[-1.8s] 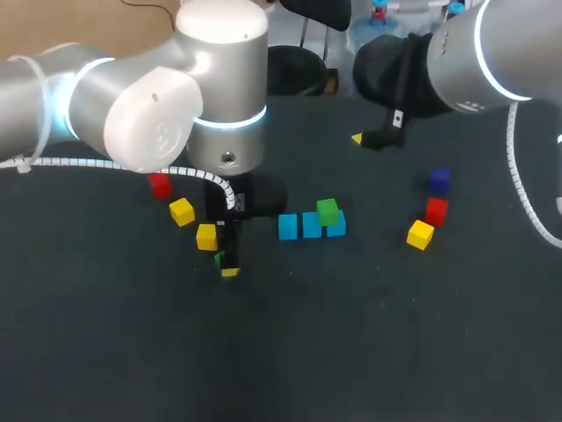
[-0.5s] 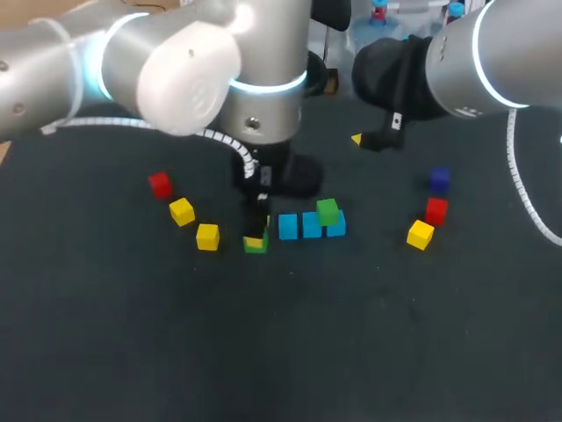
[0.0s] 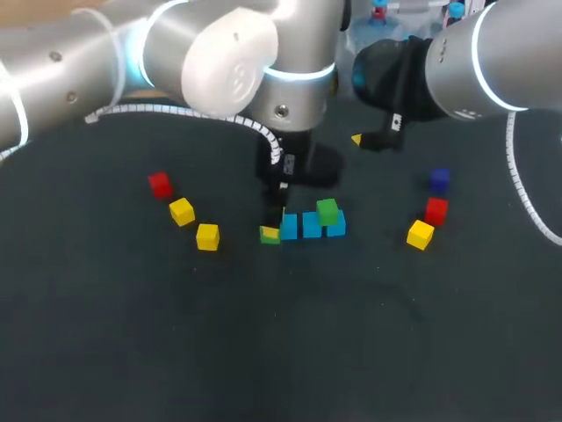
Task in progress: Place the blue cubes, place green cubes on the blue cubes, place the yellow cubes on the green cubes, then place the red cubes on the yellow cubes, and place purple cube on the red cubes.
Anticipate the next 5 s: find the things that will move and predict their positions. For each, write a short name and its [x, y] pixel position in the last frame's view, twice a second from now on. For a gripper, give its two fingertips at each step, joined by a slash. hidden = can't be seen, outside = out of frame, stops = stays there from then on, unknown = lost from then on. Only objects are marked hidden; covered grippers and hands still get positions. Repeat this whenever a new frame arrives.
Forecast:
green cube: [270, 231] [248, 223] [221, 204] [223, 209] [225, 214] [226, 214] [225, 218] [226, 219] [229, 218] [232, 217] [239, 213]
left gripper: [270, 236]/[275, 218] [249, 229]/[251, 210] [223, 209]/[222, 191] [224, 215]/[224, 196] [225, 219]/[226, 200] [226, 220]/[226, 201] [226, 223]/[226, 204] [227, 224]/[227, 205] [230, 223]/[230, 205] [234, 223]/[234, 204] [241, 220]/[241, 201]
right gripper: [351, 137]/[365, 80] [350, 137]/[365, 80] [354, 108]/[369, 50] [416, 73]/[432, 24] [472, 49]/[487, 5] [492, 68]/[504, 16] [477, 71]/[497, 23] [481, 78]/[514, 39] [499, 84]/[544, 58] [519, 78]/[559, 69] [515, 78]/[559, 76]

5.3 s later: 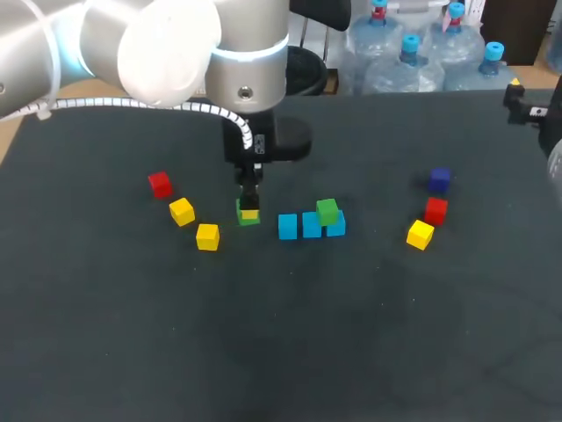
green cube: [248, 212] [280, 208] [296, 215] stops
left gripper: [249, 218]/[249, 200] [281, 214]/[281, 195] [296, 222]/[298, 204] [300, 225]/[302, 206] [300, 221]/[302, 202] [300, 221]/[303, 203] [300, 222]/[303, 203] [299, 222]/[302, 203] [299, 222]/[302, 203] [299, 221]/[302, 202] [299, 234]/[305, 192]

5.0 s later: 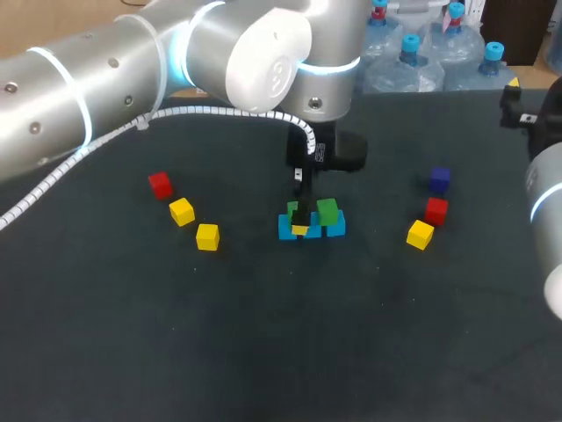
left gripper: [299, 234]/[305, 192] [295, 215]/[297, 172] [278, 194]/[274, 155] [274, 200]/[268, 159] [274, 200]/[268, 159] [261, 199]/[255, 161] [228, 199]/[223, 167] [195, 199]/[191, 173] [178, 174]/[171, 157] [172, 148]/[164, 136] [169, 137]/[158, 120]
right gripper: [516, 77]/[559, 80] [516, 77]/[559, 82] [516, 76]/[559, 84] [516, 76]/[559, 85] outside outside outside [537, 33]/[560, 31] [537, 40]/[560, 38] [538, 47]/[560, 44] [536, 51]/[560, 47]

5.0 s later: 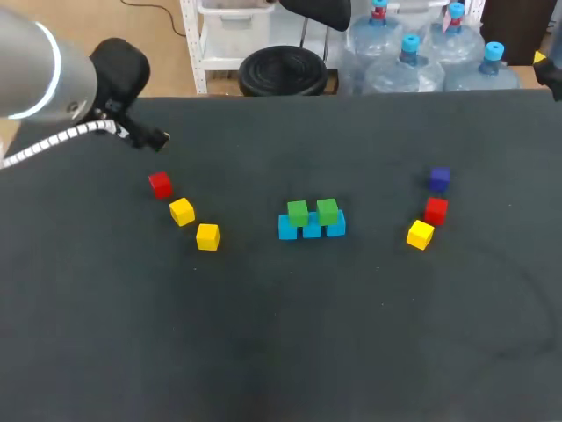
left gripper: [169, 137]/[158, 120] [166, 128]/[153, 105] [165, 126]/[151, 100] [166, 118]/[150, 99] [167, 110]/[148, 98] stops
right gripper: [536, 51]/[560, 47] [537, 53]/[560, 48] [537, 56]/[560, 51] [536, 54]/[560, 49] [536, 51]/[560, 47] [508, 79]/[556, 49] [491, 97]/[544, 54] [483, 78]/[528, 21] [467, 82]/[483, 15] [458, 110]/[444, 43] [458, 159]/[422, 105]

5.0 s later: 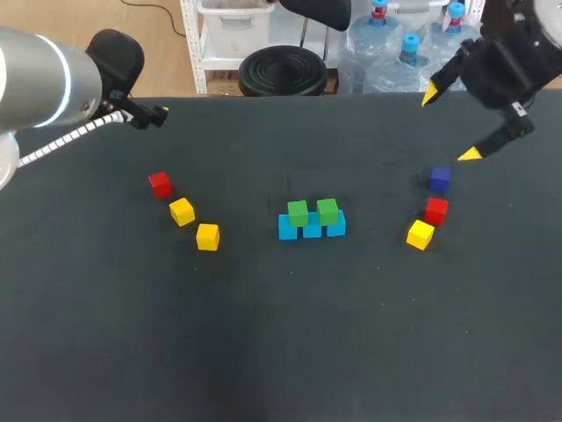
right gripper: [458, 159]/[422, 105] [455, 185]/[412, 138] [436, 231]/[394, 190] [432, 222]/[393, 181] [436, 143]/[414, 90] [453, 81]/[448, 23] [462, 61]/[469, 2] [459, 61]/[475, 2] [457, 61]/[480, 2] [468, 67]/[493, 8] [469, 71]/[496, 12]

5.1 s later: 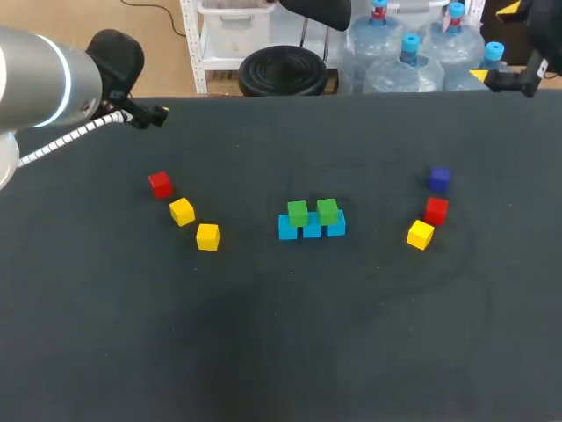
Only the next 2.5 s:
left gripper: [167, 110]/[148, 98] [167, 110]/[148, 98] [160, 123]/[146, 97] [165, 154]/[165, 121] [173, 188]/[188, 150] [179, 216]/[207, 174]

